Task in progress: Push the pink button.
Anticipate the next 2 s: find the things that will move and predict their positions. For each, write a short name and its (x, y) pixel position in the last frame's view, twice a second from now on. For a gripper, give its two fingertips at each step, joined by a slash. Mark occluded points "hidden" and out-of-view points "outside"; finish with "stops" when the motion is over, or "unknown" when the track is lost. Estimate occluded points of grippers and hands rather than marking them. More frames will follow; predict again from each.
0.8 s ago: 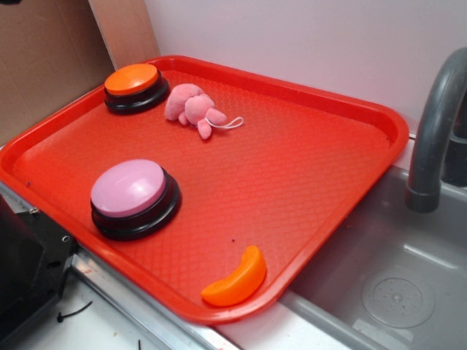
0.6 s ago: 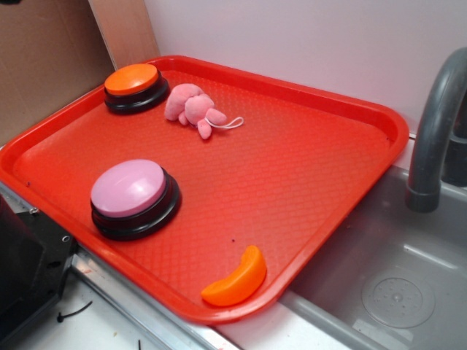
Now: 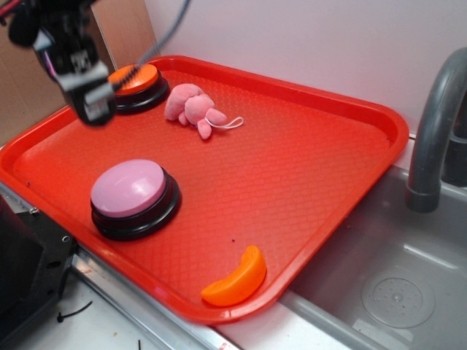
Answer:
robot's right gripper: (75, 81)/(102, 111) (145, 169)/(163, 207) (155, 166)/(171, 204) (143, 129)/(157, 166) (130, 111)/(143, 147)

